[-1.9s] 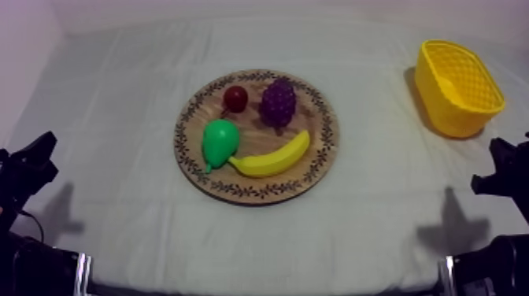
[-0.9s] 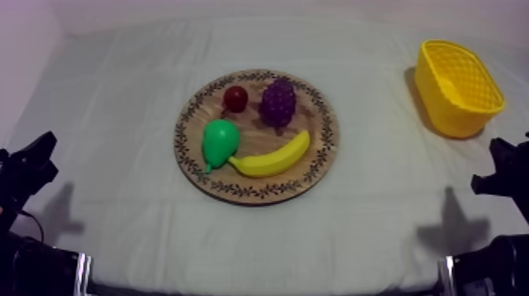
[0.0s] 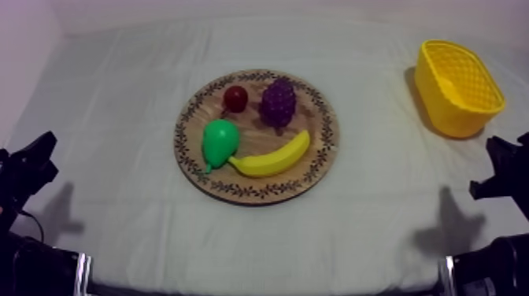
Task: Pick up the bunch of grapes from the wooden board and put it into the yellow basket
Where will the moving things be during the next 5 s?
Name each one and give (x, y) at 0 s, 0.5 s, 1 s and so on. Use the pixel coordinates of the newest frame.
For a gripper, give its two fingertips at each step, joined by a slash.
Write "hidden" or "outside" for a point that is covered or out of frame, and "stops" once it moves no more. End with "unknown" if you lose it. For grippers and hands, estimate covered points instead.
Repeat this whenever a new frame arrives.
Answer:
robot's right gripper: (485, 139)/(487, 139) (489, 108)/(490, 108) (470, 48)/(471, 48) (412, 13)/(412, 12) (352, 11)/(352, 11) (312, 31)/(312, 31) (277, 51)/(277, 51) (272, 53)/(280, 51) (255, 68)/(302, 58) (253, 86)/(303, 75) (250, 105)/(296, 94)

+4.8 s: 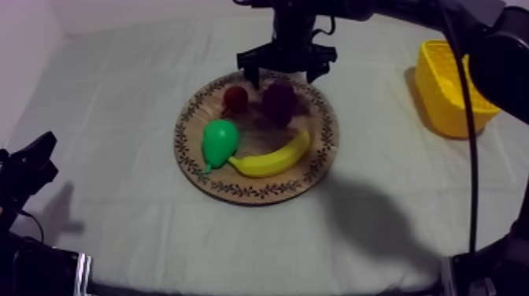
purple bunch of grapes: (279, 104) (279, 104) (281, 103) (307, 63) (364, 18) (430, 2) (454, 24) (466, 52) (470, 75) (462, 87) (454, 100)
robot's right gripper: (251, 99)/(299, 88) (249, 114)/(294, 102) (258, 113)/(288, 106) (273, 83)/(305, 75) (324, 27)/(357, 24) outside (444, 9)/(474, 13) (453, 55)/(481, 59) (439, 73)/(468, 77) (437, 66)/(476, 71) (450, 62)/(491, 70)

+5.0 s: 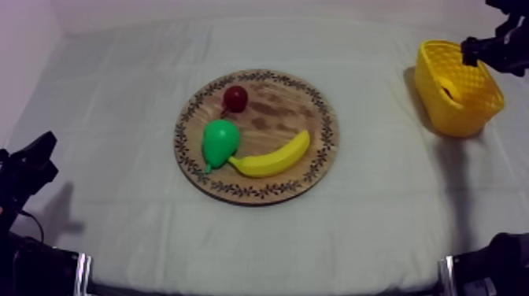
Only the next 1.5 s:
robot's right gripper: (450, 62)/(491, 70) (470, 75)/(507, 84) (475, 110)/(512, 116) (479, 135)/(499, 135)

